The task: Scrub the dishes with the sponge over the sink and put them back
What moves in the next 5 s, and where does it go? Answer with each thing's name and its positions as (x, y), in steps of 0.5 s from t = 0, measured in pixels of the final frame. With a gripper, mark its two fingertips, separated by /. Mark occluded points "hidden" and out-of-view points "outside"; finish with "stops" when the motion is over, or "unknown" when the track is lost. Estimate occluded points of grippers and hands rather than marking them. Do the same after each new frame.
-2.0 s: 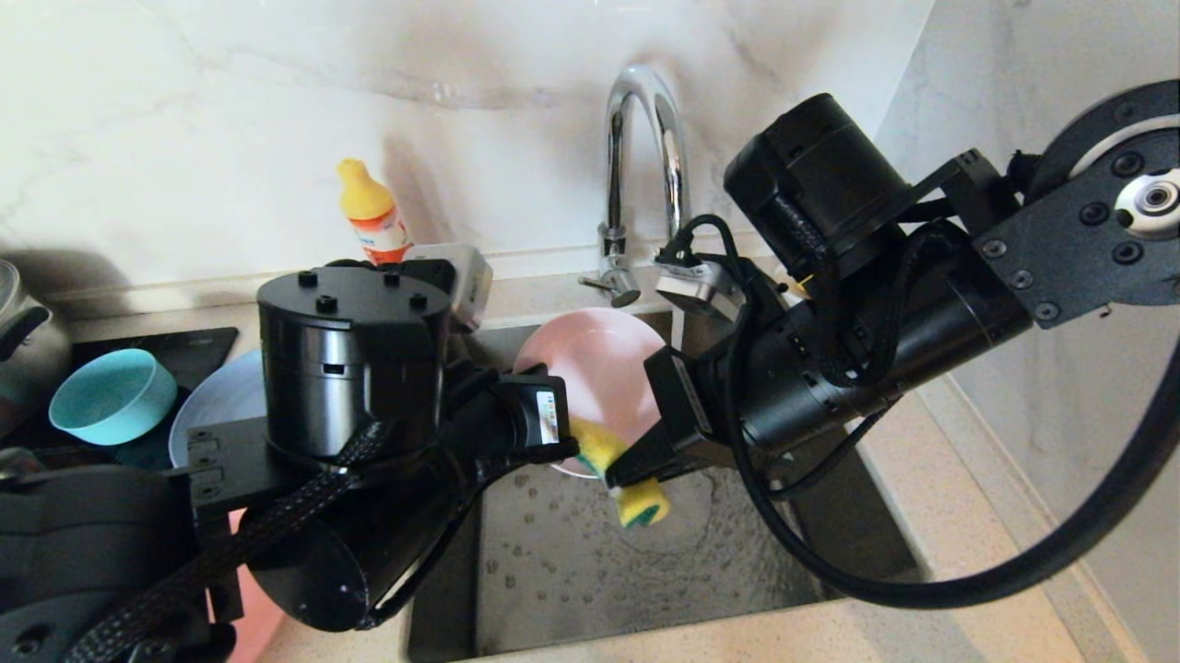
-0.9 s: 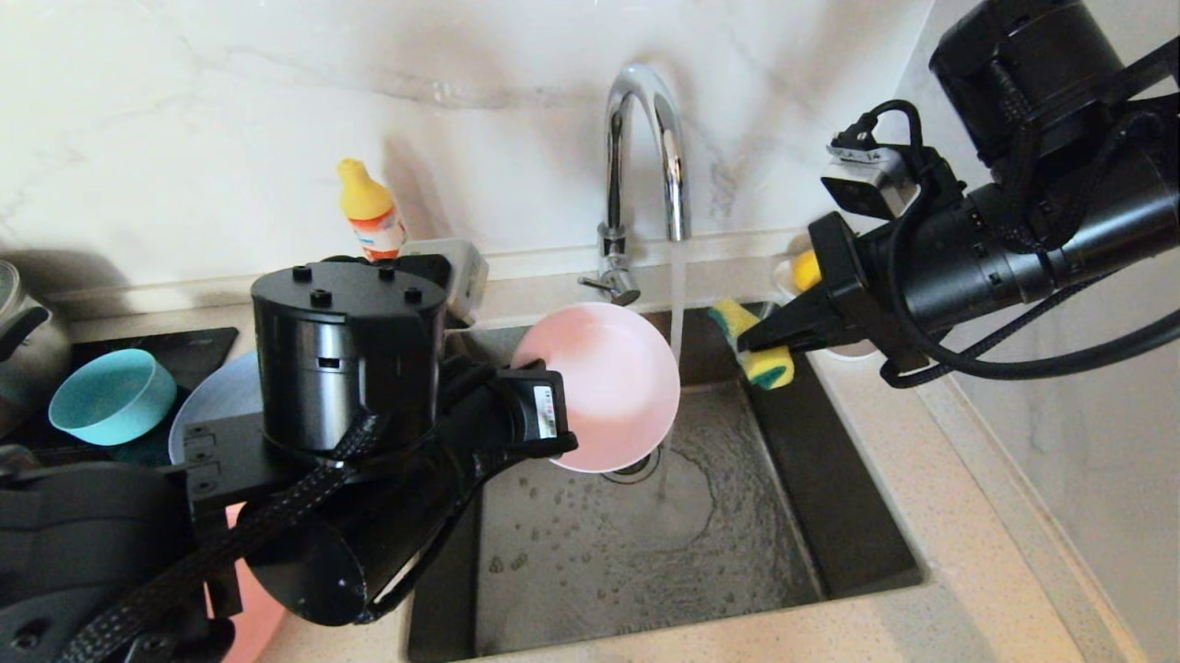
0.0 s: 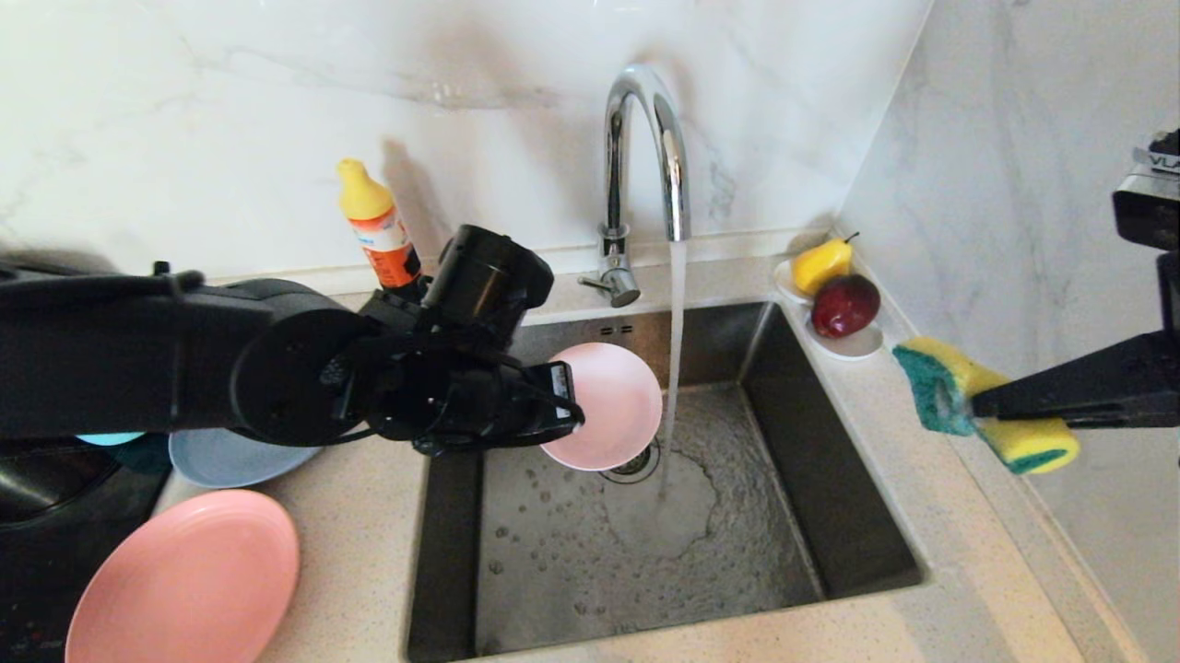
pink bowl: (597, 407) (633, 392) (656, 396) (657, 416) (620, 417) (561, 375) (517, 289) (490, 200) (466, 138) (459, 115) (429, 231)
yellow and green sponge: (986, 405) (1042, 436) (1067, 460) (1058, 464) (1035, 474) (1006, 475) (991, 483) (988, 493) (987, 497) (989, 500) (978, 481)
robot's left gripper: (544, 409)/(545, 409) (587, 396)/(588, 396) (604, 400)/(605, 400) (606, 430)/(607, 429) (578, 433)/(579, 432) (506, 377)/(508, 377) (459, 289)/(461, 289) (447, 203)/(448, 202) (416, 130)/(418, 130) (411, 124)/(412, 124) (399, 243)/(400, 242)
robot's right gripper: (976, 405)/(977, 407) (1045, 448)/(1045, 449) (1062, 465)/(1062, 467) (1057, 478)/(1058, 479) (1030, 475)/(1031, 476) (997, 470)/(997, 471) (983, 487)/(984, 488) (980, 501)/(981, 502) (980, 502)/(981, 503) (983, 504)/(984, 505) (972, 482)/(973, 483)

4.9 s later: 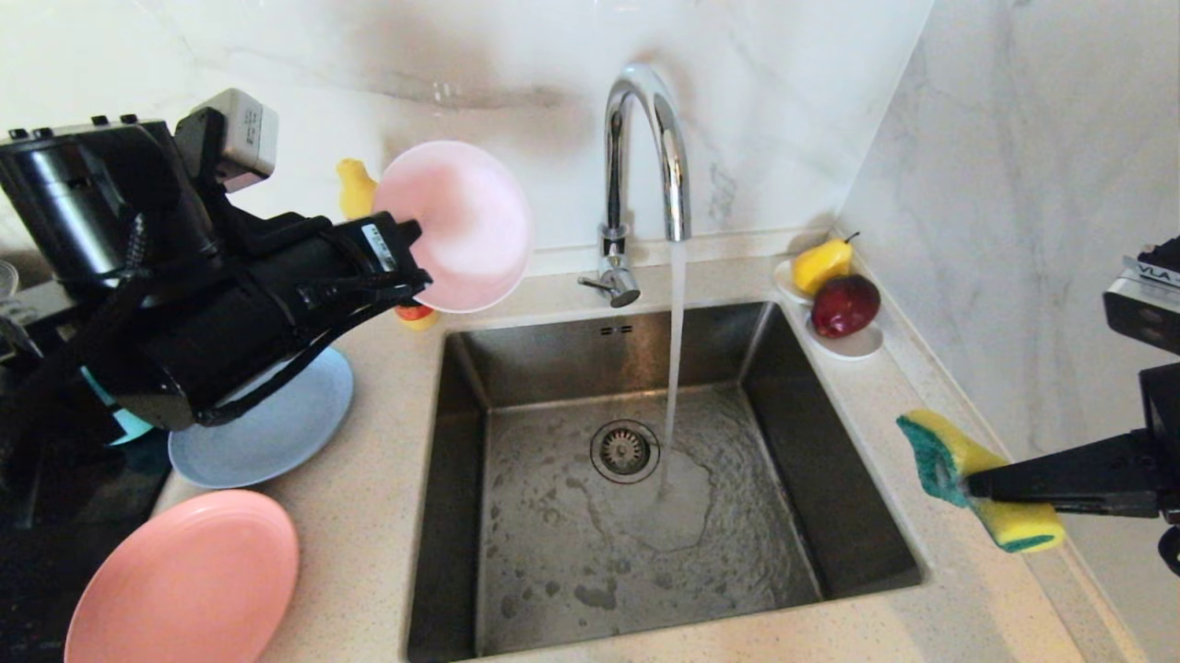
pink bowl: (452, 227) (277, 263) (41, 347) (4, 477) (4, 527) (5, 549) (7, 558) stops
yellow and green sponge: (977, 481) (984, 483) (975, 490) (944, 492) (940, 503) (933, 503) (936, 498) (938, 496) (938, 497) (934, 500) (926, 497)
robot's left gripper: (409, 230)/(410, 230) (223, 297)/(225, 297) outside outside outside outside outside outside outside outside (86, 521)/(126, 494)
robot's right gripper: (973, 484)/(974, 485) (980, 486)/(981, 488) (970, 492)/(971, 493) (940, 494)/(941, 495) (937, 506)/(937, 507) (931, 506)/(932, 508) stops

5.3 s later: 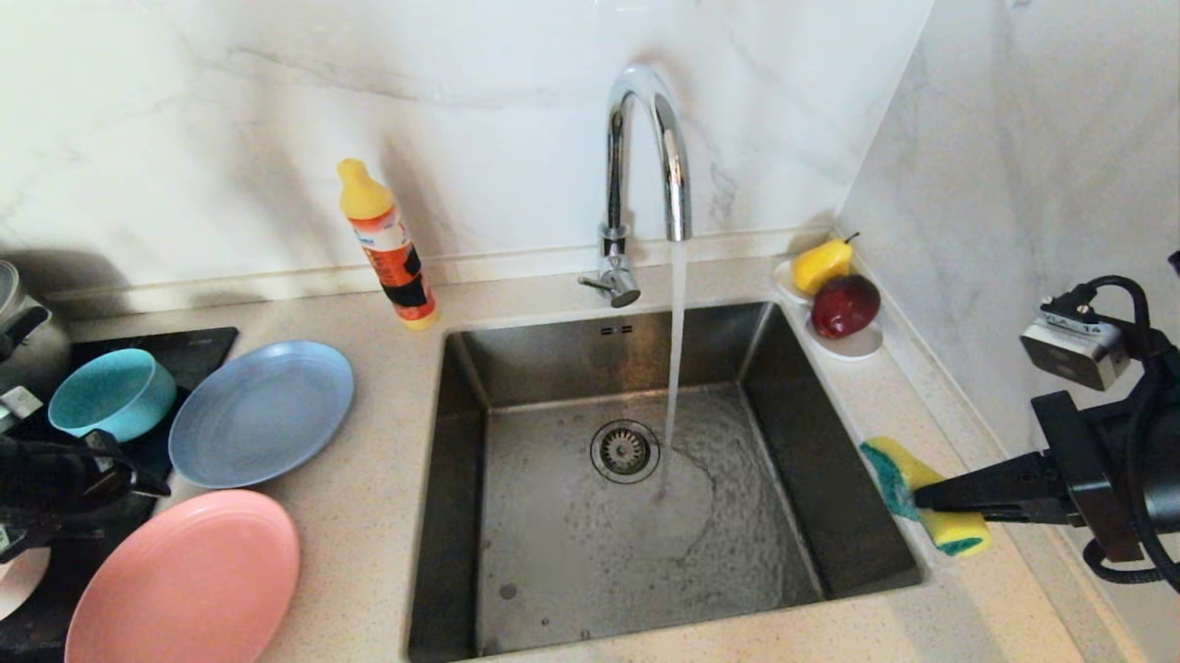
blue plate: (262, 414) (262, 414) (262, 414) (262, 414) (262, 414) (262, 414) (262, 414) (260, 403) (256, 388) (235, 359) (183, 301)
yellow and green sponge: (922, 495) (925, 494) (931, 489) (937, 484) (941, 483) stops
robot's left gripper: (97, 536)/(162, 491) (111, 528)/(192, 468) (145, 496)/(227, 433) (149, 487)/(232, 426) (156, 477)/(237, 415) (174, 465)/(252, 405) (181, 463)/(259, 405) (188, 454)/(226, 427) (176, 438)/(180, 435) (145, 396)/(146, 395) (73, 337)/(75, 336)
robot's right gripper: (921, 497)/(923, 498) (924, 495)/(925, 496) (931, 489)/(932, 490) (934, 486)/(935, 487) (938, 484)/(939, 485) stops

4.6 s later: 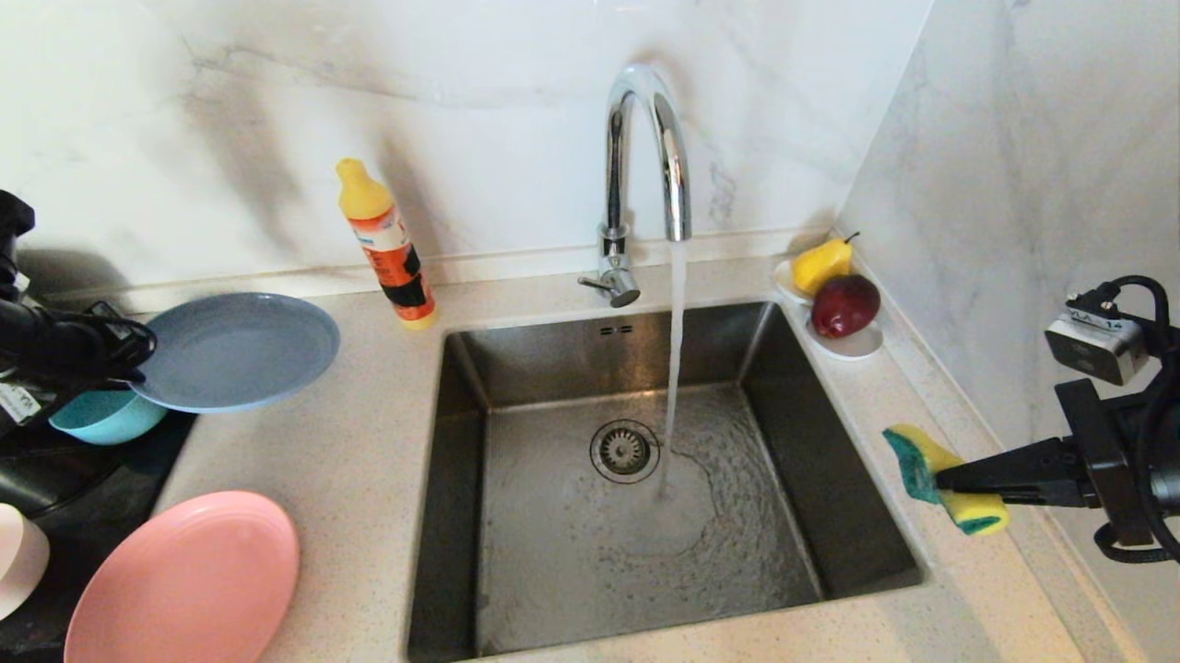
blue plate: (230, 352) (172, 288) (199, 242) (372, 287) (548, 345) (645, 375) (693, 392) (595, 373) (518, 349) (499, 310) (502, 295)
yellow and green sponge: (944, 481) (947, 488) (953, 489) (977, 484) (1016, 473) (1032, 471) (1035, 472) (1024, 476) (1014, 482) (1008, 494) (991, 503)
robot's left gripper: (133, 384)/(135, 384) (53, 325)/(54, 325) (23, 275)/(24, 274) (229, 291)/(231, 290) (445, 344)/(446, 344) (560, 358)/(561, 358) (622, 390)/(624, 389) (547, 393)/(548, 393) (422, 323)/(423, 323) (393, 284)/(394, 284) (412, 272)/(413, 272)
robot's right gripper: (942, 480)/(943, 481) (945, 488)/(946, 490) (951, 492)/(952, 493) (973, 485)/(974, 486) (1017, 471)/(1018, 472) (1030, 472)/(1031, 473) (1032, 473)/(1033, 475) (1026, 475)/(1026, 477) (1011, 486)/(1012, 487) (1005, 497)/(1006, 498) (995, 502)/(996, 503)

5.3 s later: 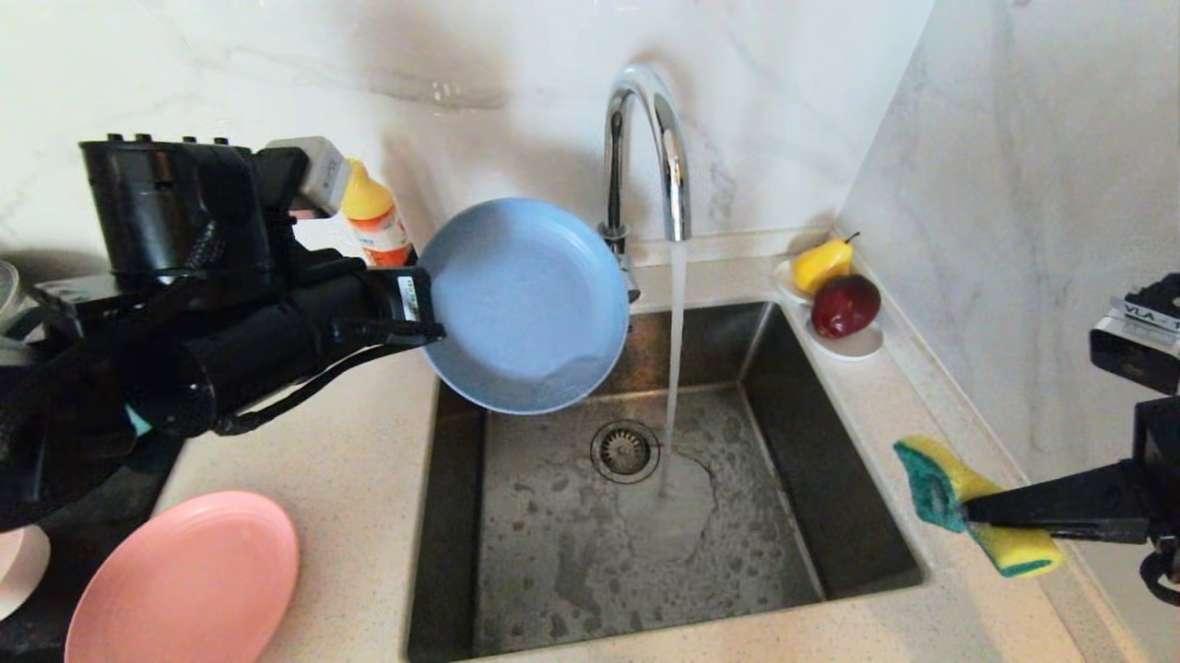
blue plate: (522, 306) (514, 348) (513, 394) (525, 399) (536, 420) (546, 444) (555, 461) (559, 465) (562, 468) (563, 469) (564, 456)
yellow and green sponge: (973, 506) (886, 520) (756, 523) (628, 523) (553, 550) (541, 540) (545, 525) (555, 496) (569, 465) (595, 439) (624, 454)
robot's left gripper: (418, 282)/(419, 282) (407, 323)/(409, 323) (401, 356)/(402, 356) (414, 354)/(415, 355) (428, 366)/(430, 366) (445, 383)/(446, 383) (459, 398)/(460, 399) (463, 402)/(464, 402) (462, 404)/(463, 405) (461, 406)/(462, 407) (460, 391)/(461, 392)
robot's right gripper: (970, 508)/(970, 509) (889, 524)/(890, 525) (749, 526)/(750, 526) (620, 526)/(622, 526) (543, 553)/(546, 553) (533, 543)/(535, 542) (540, 530)/(542, 530) (552, 493)/(554, 493) (574, 457)/(576, 457) (602, 426)/(604, 427) (634, 448)/(636, 448)

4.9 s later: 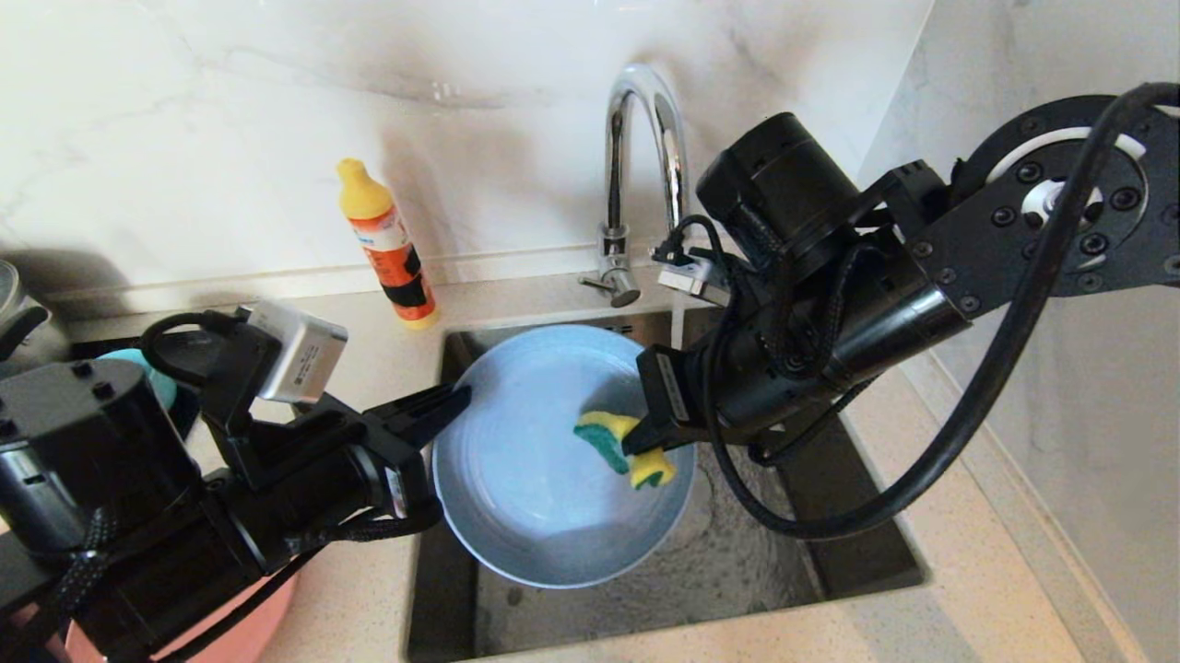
yellow and green sponge: (625, 449) (615, 487) (574, 503) (564, 482) (560, 456) (565, 438) (607, 457) (591, 493) (591, 489) (637, 438) (677, 394)
robot's right gripper: (632, 444)/(634, 445) (614, 490)/(616, 490) (559, 502)/(562, 502) (530, 497)/(532, 497) (522, 473)/(524, 473) (576, 418)/(578, 419) (623, 437)/(625, 438) (602, 497)/(604, 497) (542, 483)/(544, 483) (606, 416)/(608, 416) (698, 380)/(700, 381)

